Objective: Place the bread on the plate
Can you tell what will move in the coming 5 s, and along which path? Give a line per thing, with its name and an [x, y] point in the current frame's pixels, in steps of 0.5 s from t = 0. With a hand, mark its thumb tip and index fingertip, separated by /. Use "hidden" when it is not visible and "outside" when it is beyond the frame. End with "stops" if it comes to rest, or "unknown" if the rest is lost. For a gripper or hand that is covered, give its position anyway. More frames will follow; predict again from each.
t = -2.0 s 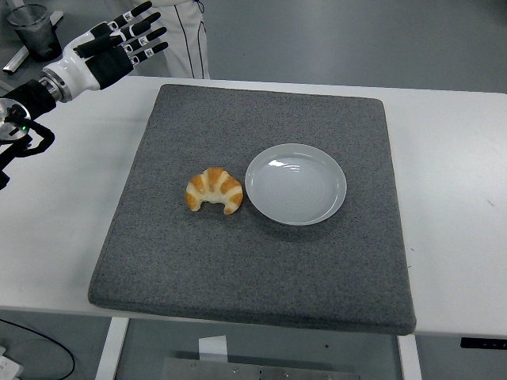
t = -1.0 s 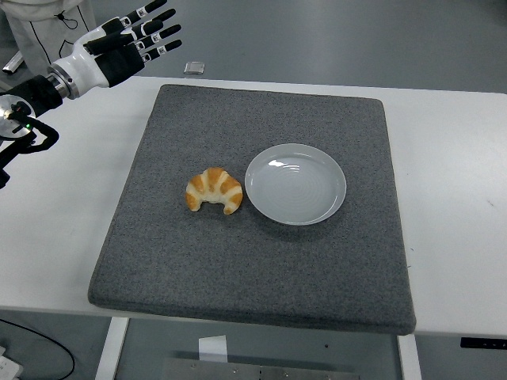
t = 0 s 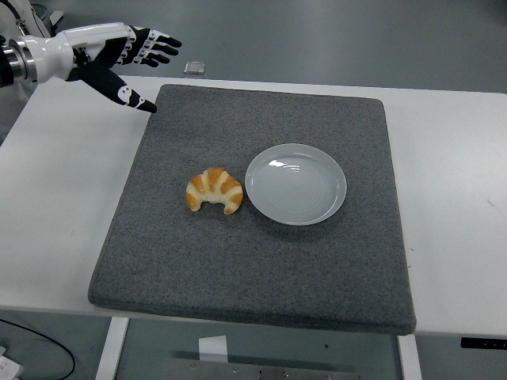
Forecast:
white and black robot hand: [156, 110]/[181, 44] [159, 131]/[192, 68] [176, 140]/[205, 77] [206, 173]/[235, 114] [213, 201]/[245, 147] [218, 206]/[244, 150] [219, 209]/[245, 162] [219, 209]/[246, 163] [220, 207]/[244, 170] [220, 201]/[239, 176] [217, 194]/[236, 170]

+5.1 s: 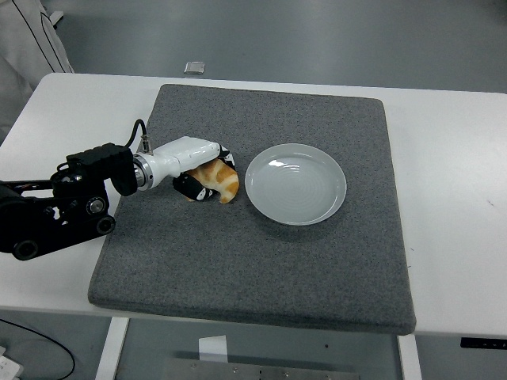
croissant: [211, 179] [205, 143] [203, 94] [212, 69] [241, 69] [273, 86] [282, 110] [288, 143] [288, 164] [288, 172] [288, 176]
white and black robot hand: [216, 192]/[235, 169] [211, 157]/[229, 133] [212, 111]/[230, 84] [221, 88]/[243, 59] [250, 89]/[273, 60] [281, 106]/[305, 77] [289, 128]/[313, 101] [293, 158]/[315, 135] [293, 177]/[314, 156] [292, 185]/[313, 164] [292, 188]/[313, 168]

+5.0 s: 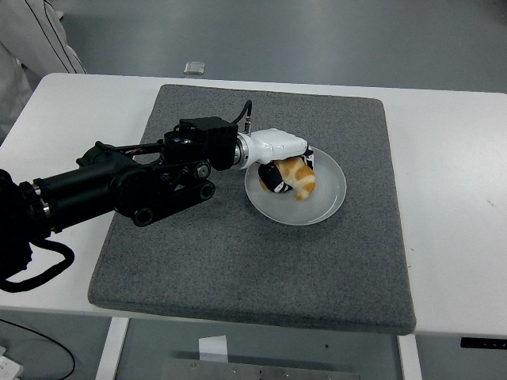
white and black robot hand: [292, 188]/[313, 169] [295, 188]/[315, 167] [294, 191]/[315, 170] [293, 192]/[318, 171] [292, 203]/[330, 165] [290, 185]/[327, 132] [275, 144]/[297, 86] [247, 101]/[253, 50] [211, 70]/[209, 34] [179, 49]/[180, 21] [167, 24]/[168, 0]

